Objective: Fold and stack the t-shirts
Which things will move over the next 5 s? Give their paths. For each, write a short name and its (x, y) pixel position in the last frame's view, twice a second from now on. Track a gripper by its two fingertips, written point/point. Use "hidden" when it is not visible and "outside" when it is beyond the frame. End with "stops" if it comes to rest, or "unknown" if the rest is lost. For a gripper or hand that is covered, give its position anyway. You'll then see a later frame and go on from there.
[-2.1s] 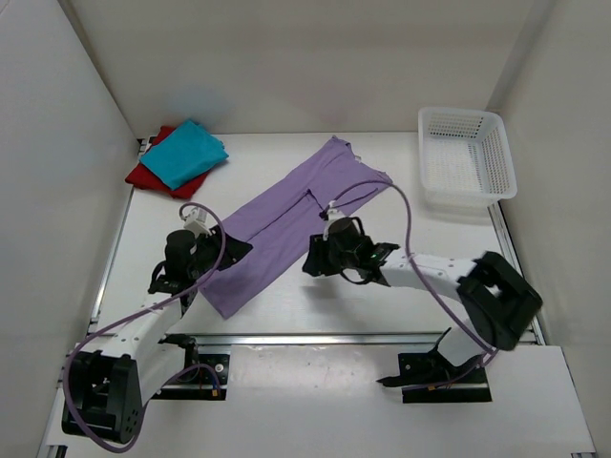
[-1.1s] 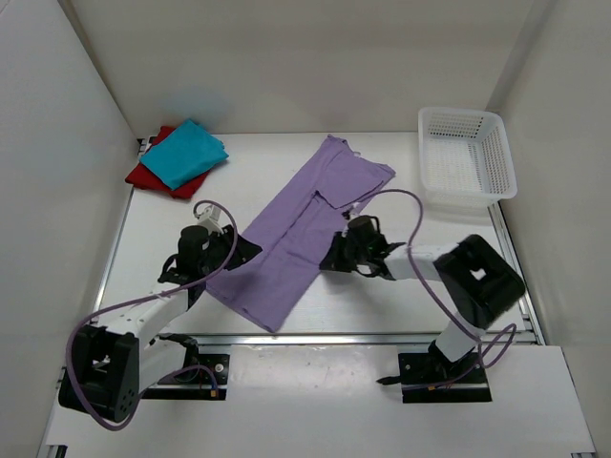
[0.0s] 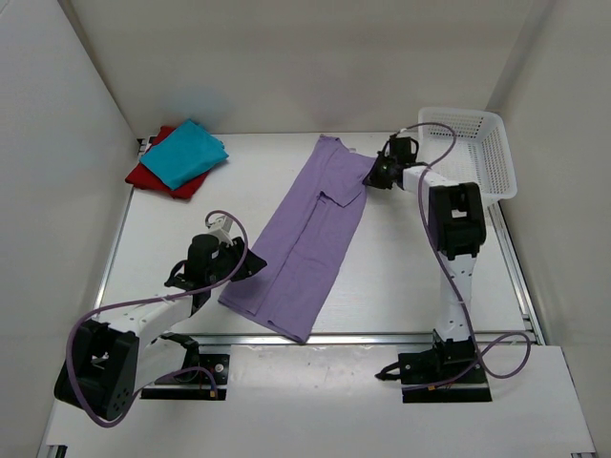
purple t-shirt: (306, 239) (300, 237) (300, 237) (308, 237) (325, 237) (325, 237) (325, 238) (326, 222) (326, 209) (326, 204) (326, 204)
robot's left gripper: (258, 264)/(265, 262) (243, 268)/(252, 265) (226, 277)/(238, 272) (228, 280)/(240, 276) (257, 297)/(270, 297) (275, 313)/(284, 315) (282, 327)/(282, 327) (283, 275)/(283, 275) (285, 212)/(285, 212) (283, 209)/(285, 208) (288, 203)/(292, 202)
robot's right gripper: (363, 182)/(365, 183) (347, 167)/(362, 169) (333, 264)/(347, 264) (329, 277)/(331, 277) (365, 269)/(378, 274) (366, 315)/(378, 318) (368, 327)/(371, 328) (375, 272)/(377, 273) (367, 212)/(369, 213) (368, 200)/(372, 202) (347, 197)/(349, 197)

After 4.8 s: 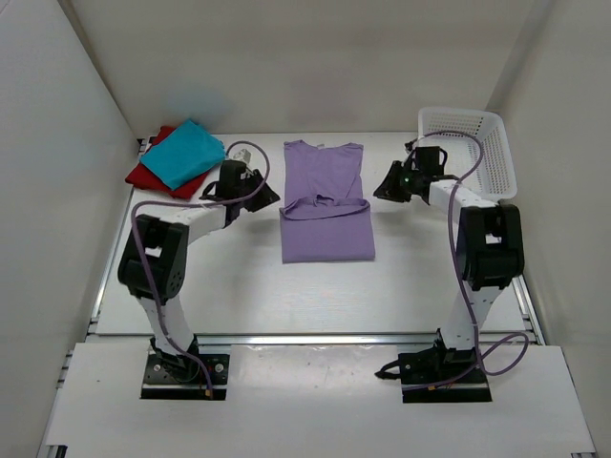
purple t-shirt: (326, 204) (326, 204) (325, 204) (325, 204) (325, 204) (325, 204) (325, 204) (317, 222) (312, 232) (316, 222) (318, 215)
robot's left gripper: (275, 200)/(279, 198) (296, 249)/(298, 249) (293, 251)/(295, 250) (284, 249)/(289, 248) (278, 260)/(289, 257) (280, 259)/(291, 257) (283, 259)/(284, 258) (279, 268)/(279, 268) (260, 288)/(260, 288) (270, 201)/(270, 201) (255, 190)/(265, 185)
robot's right gripper: (373, 194)/(377, 196) (326, 223)/(327, 223) (320, 198)/(322, 199) (324, 206)/(326, 206) (354, 243)/(356, 243) (363, 250)/(371, 253) (367, 255)/(373, 258) (363, 266)/(364, 267) (358, 302)/(360, 302) (369, 205)/(371, 206) (353, 168)/(361, 172)

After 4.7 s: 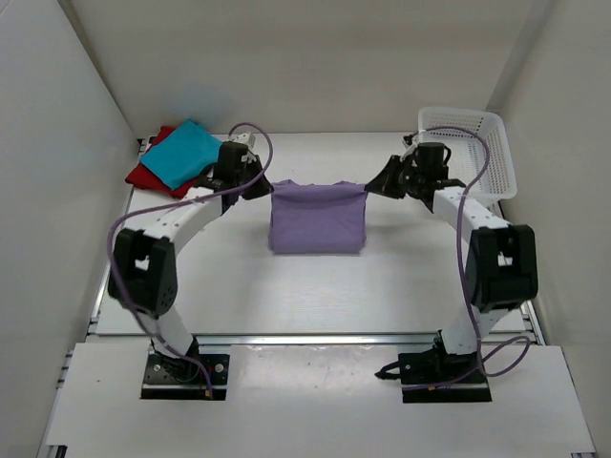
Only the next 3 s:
purple t-shirt: (318, 218) (318, 214) (318, 211) (319, 210) (327, 190) (217, 135) (183, 166)
robot's left gripper: (271, 188)/(271, 188) (249, 180)/(256, 176) (270, 221)/(284, 216) (273, 215)/(284, 210) (308, 165)/(308, 165) (185, 131)/(190, 125) (144, 201)/(156, 178)
robot's right gripper: (366, 187)/(368, 188) (354, 168)/(362, 173) (344, 208)/(346, 210) (327, 216)/(333, 217) (354, 244)/(360, 244) (354, 263)/(361, 264) (338, 282)/(362, 281)

